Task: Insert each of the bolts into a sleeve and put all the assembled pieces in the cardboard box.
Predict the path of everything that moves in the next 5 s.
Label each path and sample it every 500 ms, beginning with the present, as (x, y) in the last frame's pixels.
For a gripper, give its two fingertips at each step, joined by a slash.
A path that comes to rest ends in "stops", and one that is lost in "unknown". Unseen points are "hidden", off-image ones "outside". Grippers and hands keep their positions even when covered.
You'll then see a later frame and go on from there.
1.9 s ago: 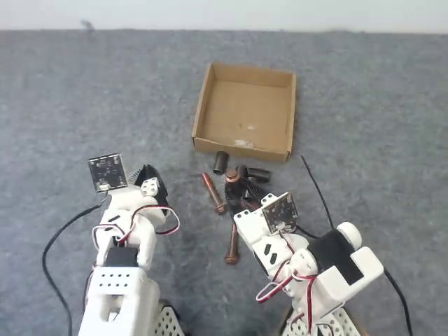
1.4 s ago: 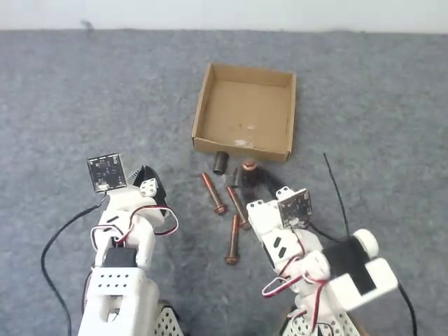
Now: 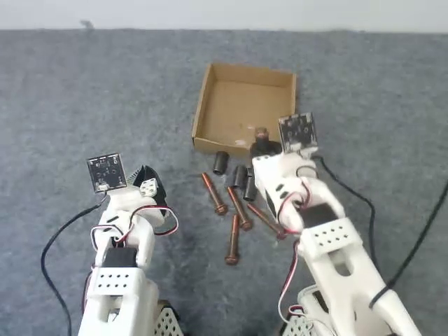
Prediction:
cardboard box: (246, 111) (246, 111) (246, 111) (248, 111) (253, 111) (255, 112) (255, 112) (255, 112) (255, 114) (253, 117) (252, 122)
copper bolt: (261, 144) (265, 127) hidden (277, 120) (284, 123) hidden hidden hidden hidden hidden hidden
black sleeve: (221, 162) (221, 162) (221, 162) (221, 162) (221, 162) (221, 162) (221, 162) (221, 162) (221, 165) (221, 170) (221, 178)
right gripper: (255, 144)/(269, 141) (259, 127)/(273, 124) (276, 113)/(292, 112) (277, 110)/(296, 110) (277, 107)/(299, 106) (272, 109)/(296, 107) (254, 119)/(278, 116) (249, 122)/(276, 117) (254, 124)/(285, 119) (250, 146)/(274, 142) (248, 159)/(270, 155)

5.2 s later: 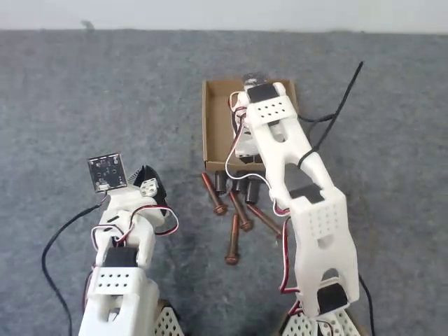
left gripper: (141, 168)/(146, 167) (141, 168)/(146, 167) (141, 168)/(146, 167) (141, 168)/(146, 167) (141, 168)/(146, 167) (141, 168)/(146, 167) (141, 168)/(146, 167) (143, 176)/(148, 176) (145, 192)/(150, 192) (143, 212)/(148, 212) (153, 213)/(157, 214)
right gripper: (248, 161)/(270, 158) (266, 160)/(287, 158) (258, 172)/(279, 168) (251, 183)/(271, 178) (245, 191)/(265, 187) (245, 192)/(261, 189) (257, 186)/(271, 183) (302, 188)/(315, 188) (353, 195)/(365, 199) stops

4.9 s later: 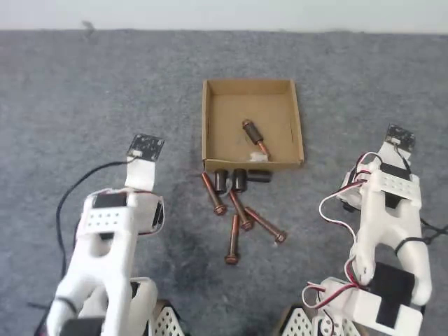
left gripper: (143, 212)/(148, 213) (191, 216)/(194, 221) (238, 219)/(239, 229) (243, 215)/(244, 232) (252, 206)/(252, 227) (259, 209)/(258, 229) (263, 214)/(261, 232) (261, 212)/(267, 227) (257, 207)/(275, 217) (258, 207)/(274, 221) (268, 203)/(282, 218)
right gripper: (354, 194)/(367, 199) (354, 194)/(367, 199) (354, 194)/(367, 199) (365, 199)/(377, 206) (367, 200)/(379, 207) (367, 200)/(379, 207) (366, 197)/(378, 204) stops

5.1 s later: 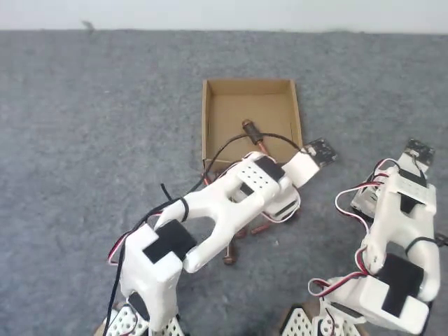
black sleeve: hidden hidden hidden hidden hidden hidden hidden hidden (324, 98) (310, 95) (288, 117)
left gripper: (270, 202)/(284, 217) (279, 207)/(288, 219) (274, 203)/(280, 212) (241, 183)/(249, 188) (186, 170)/(196, 172) (144, 182)/(153, 181) (126, 195)/(134, 192) (125, 194)/(134, 191) (125, 192)/(133, 189) (125, 188)/(133, 185) (125, 188)/(133, 185)
right gripper: (365, 195)/(377, 202) (365, 195)/(377, 202) (365, 195)/(377, 202) (364, 194)/(376, 201) (363, 194)/(375, 200) (362, 192)/(374, 198) (352, 175)/(365, 180) (334, 135)/(347, 139) (317, 99)/(331, 102) (302, 97)/(317, 98) (280, 119)/(295, 117)

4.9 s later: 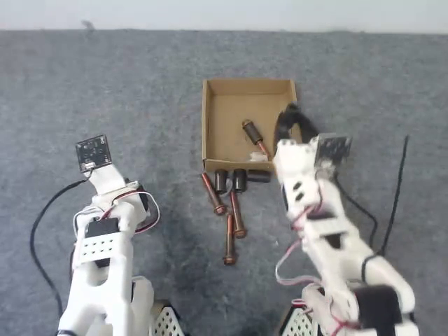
copper bolt: hidden hidden hidden hidden hidden hidden (167, 138) (191, 141) (196, 149) (199, 159) (197, 161)
black sleeve: (292, 112) (270, 136) (255, 145) (249, 158) (247, 166) (240, 169) (234, 173) (228, 178) (220, 181) (217, 181) (216, 184)
left gripper: (125, 188)/(133, 185) (125, 188)/(133, 185) (124, 185)/(133, 183) (124, 184)/(132, 181) (132, 173)/(141, 171) (145, 155)/(154, 153) (158, 137)/(168, 135) (184, 135)/(195, 135) (189, 144)/(201, 144) (192, 154)/(204, 153) (191, 155)/(202, 155)
right gripper: (284, 114)/(299, 113) (262, 139)/(277, 136) (248, 149)/(263, 145) (242, 162)/(257, 158) (240, 169)/(254, 165) (233, 172)/(248, 168) (227, 175)/(241, 171) (221, 181)/(235, 176) (214, 185)/(227, 179) (211, 185)/(223, 179) (210, 188)/(222, 182)

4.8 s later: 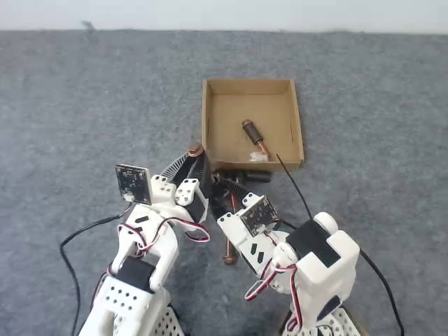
copper bolt: (197, 160) (197, 162) (204, 172) (211, 185) (214, 184) (218, 190) (220, 188) (222, 185) (225, 182) (237, 173) (250, 164)
black sleeve: (216, 182) (216, 186) (216, 186) (214, 187) (216, 187) (218, 189) (220, 186) (222, 183) (225, 180) (237, 171) (250, 162)
left gripper: (191, 155)/(202, 155) (190, 156)/(202, 156) (197, 167)/(209, 169) (204, 181)/(215, 183) (205, 180)/(221, 186) (200, 177)/(227, 190) (180, 176)/(200, 185) (161, 176)/(173, 179) (141, 175)/(146, 174) (141, 181)/(147, 180) (142, 187)/(148, 187)
right gripper: (210, 186)/(222, 180) (211, 190)/(223, 184) (211, 190)/(223, 184) (209, 191)/(221, 185) (211, 190)/(223, 183) (212, 191)/(224, 185) (214, 188)/(227, 182) (216, 185)/(229, 179) (218, 182)/(232, 176) (230, 174)/(245, 169) (243, 165)/(258, 162)

